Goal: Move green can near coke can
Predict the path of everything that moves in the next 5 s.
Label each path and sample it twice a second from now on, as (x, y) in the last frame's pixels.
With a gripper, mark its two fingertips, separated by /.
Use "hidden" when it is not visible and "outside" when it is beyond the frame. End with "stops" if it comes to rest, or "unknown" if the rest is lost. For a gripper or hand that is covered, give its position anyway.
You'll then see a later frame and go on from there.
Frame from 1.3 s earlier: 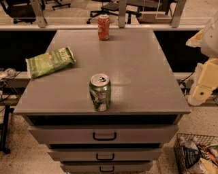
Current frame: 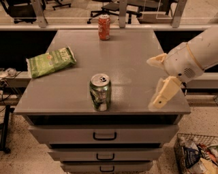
green soda can: (100, 92) (100, 92) (100, 92) (100, 92) (100, 92) (108, 84) (116, 77) (122, 72) (121, 71) (129, 59) (137, 47)
robot gripper with yellow fingers: (152, 108)/(147, 62) (135, 113)/(133, 66) (118, 117)/(119, 70) (102, 118)/(106, 73) (90, 113)/(97, 75) (97, 100)/(104, 69) (105, 88)/(111, 62) (109, 80)/(115, 58) (108, 79)/(114, 58) (117, 65)/(124, 47) (126, 51)/(133, 35)

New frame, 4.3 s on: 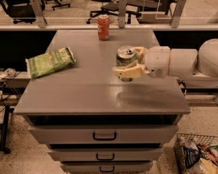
green soda can: (126, 64) (134, 51) (136, 39) (134, 30) (128, 23) (122, 25) (119, 26) (118, 27) (119, 29) (120, 31) (120, 31)
robot gripper with yellow fingers: (114, 70)/(121, 51) (123, 56)/(130, 39) (125, 43)/(133, 29) (123, 32)/(130, 21) (118, 24)/(125, 15) (112, 25)/(119, 18) (108, 26)/(115, 19) (108, 26)/(115, 20) (108, 28)/(119, 19) (106, 30)/(124, 18) (107, 32)/(129, 18)

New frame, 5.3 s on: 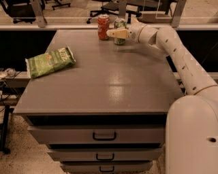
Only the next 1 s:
robot gripper with yellow fingers: (107, 33)/(132, 18) (114, 33)/(138, 15) (121, 35)/(143, 11)

